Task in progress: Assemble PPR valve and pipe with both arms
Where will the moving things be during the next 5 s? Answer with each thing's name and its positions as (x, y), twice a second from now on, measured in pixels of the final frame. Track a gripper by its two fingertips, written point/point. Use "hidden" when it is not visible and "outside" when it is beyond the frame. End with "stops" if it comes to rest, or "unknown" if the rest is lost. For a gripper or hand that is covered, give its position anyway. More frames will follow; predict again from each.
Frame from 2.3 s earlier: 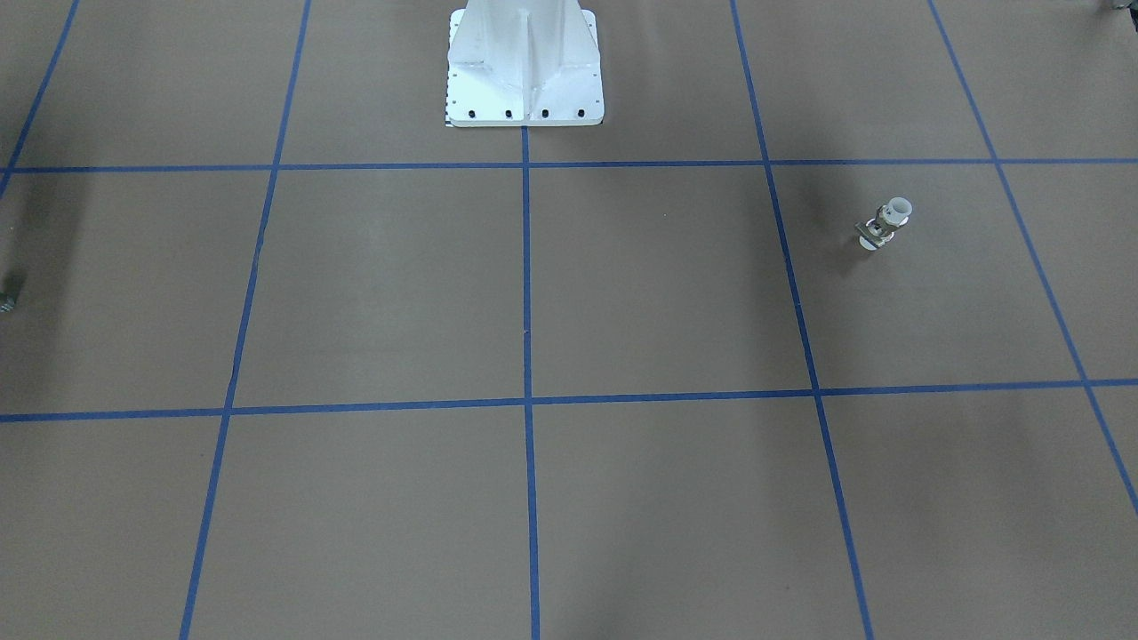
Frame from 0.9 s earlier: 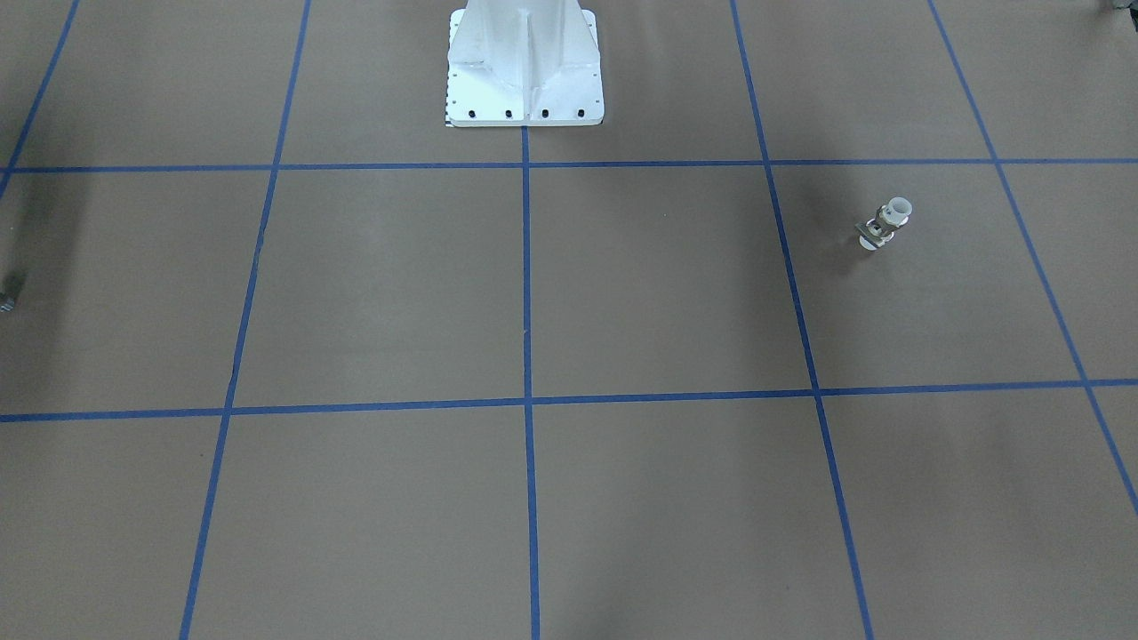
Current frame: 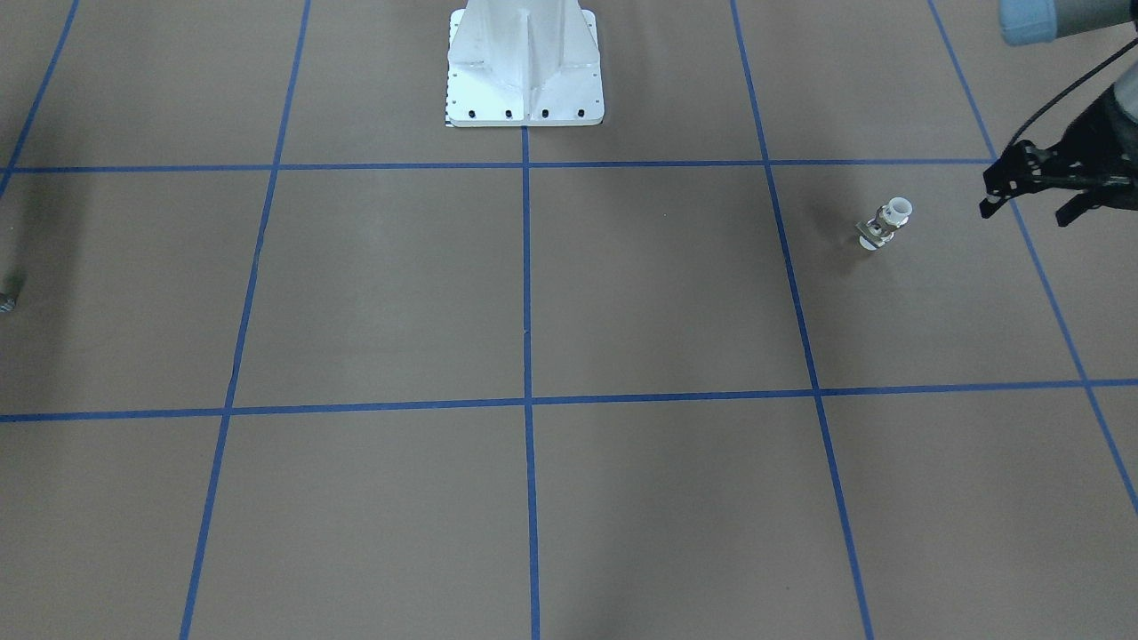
white PPR valve: (884, 224) (884, 224) (884, 224) (884, 224) (884, 224) (880, 217) (860, 206) (721, 243) (581, 281) (540, 299) (517, 312)
robot's left gripper: (1063, 222)/(990, 214) (969, 209)/(906, 203) (937, 216)/(877, 212) (925, 227)/(867, 223) (916, 228)/(868, 225) (910, 227)/(875, 225) (889, 202)/(859, 201) (752, 205)/(719, 208) (596, 272)/(562, 277) (547, 305)/(514, 310) (545, 315)/(513, 319)

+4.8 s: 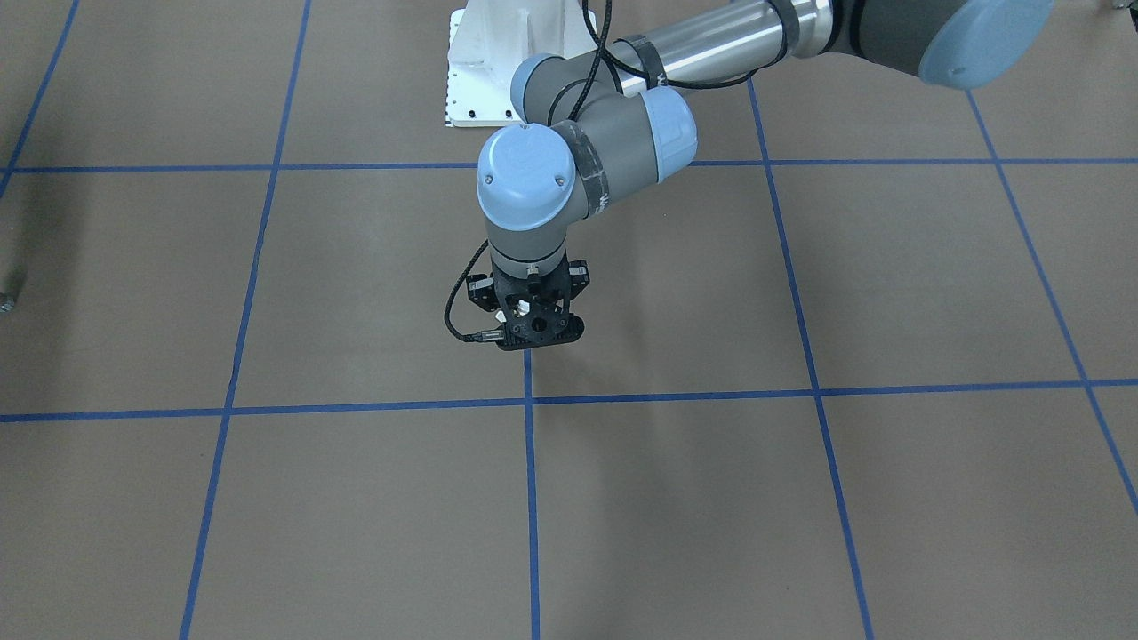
robot's left gripper: (545, 313)/(512, 317) (544, 317)/(512, 321) (554, 315)/(498, 321) (574, 316)/(507, 322) (732, 274)/(658, 270) (840, 257)/(762, 247) stops
robot's right gripper: outside outside outside outside outside outside outside (8, 290)/outside (14, 295)/outside stops

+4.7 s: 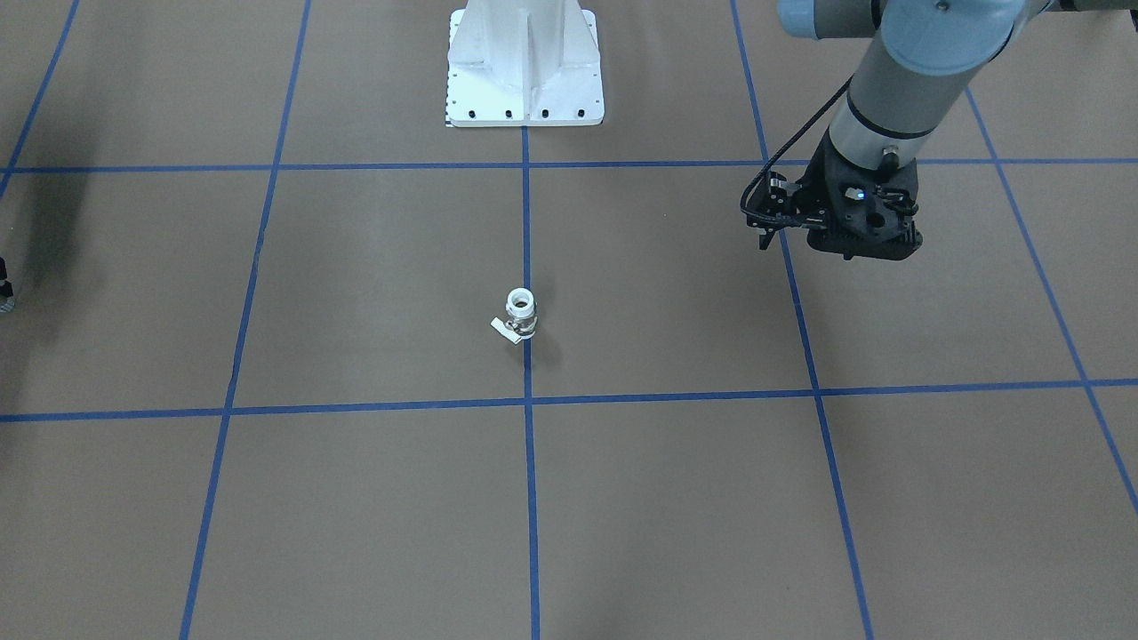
robot's left gripper: (843, 256)/(765, 246) (843, 256)/(766, 246) (845, 256)/(768, 246) (905, 260)/(826, 248) (966, 266)/(886, 254) (973, 269)/(895, 257) stops
robot's right gripper: (14, 297)/outside (6, 302)/outside outside (129, 301)/(103, 304) (426, 267)/(403, 266) (540, 291)/(519, 289) (542, 299)/(521, 296) (529, 303)/(509, 300) stops

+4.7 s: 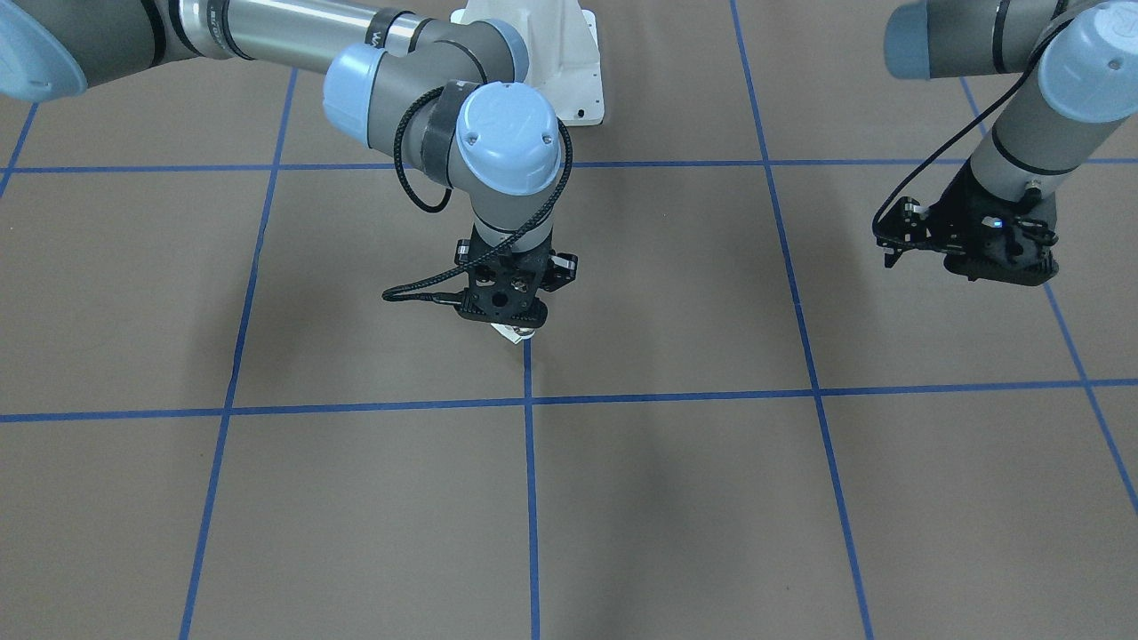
robot's right gripper: (528, 297)/(508, 294) (526, 298)/(506, 295) (529, 303)/(509, 301) (529, 303)/(507, 301) (547, 301)/(489, 295) (550, 301)/(482, 294) (550, 301)/(482, 294) (549, 301)/(486, 294) (548, 302)/(489, 293) stops

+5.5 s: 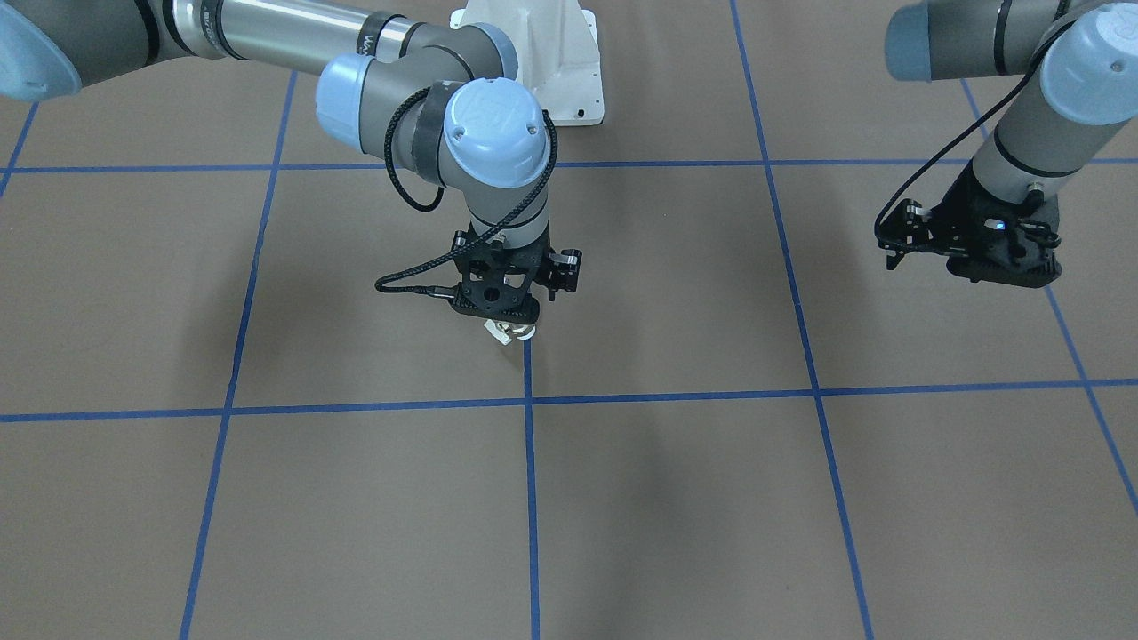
robot's left gripper: (972, 278)/(894, 266) (972, 278)/(894, 266) (973, 278)/(895, 266) (973, 278)/(895, 267) (973, 279)/(895, 267) (973, 279)/(895, 267) (974, 278)/(896, 267) (982, 278)/(903, 266) (1070, 275)/(985, 264) outside/(1132, 241) outside
robot's right gripper: (551, 298)/(495, 289) (555, 295)/(499, 287) (562, 294)/(506, 287) (566, 292)/(510, 286) (568, 287)/(516, 283) (560, 278)/(539, 277) (555, 259)/(542, 259) (432, 288)/(364, 285) (148, 346)/(58, 352) outside outside

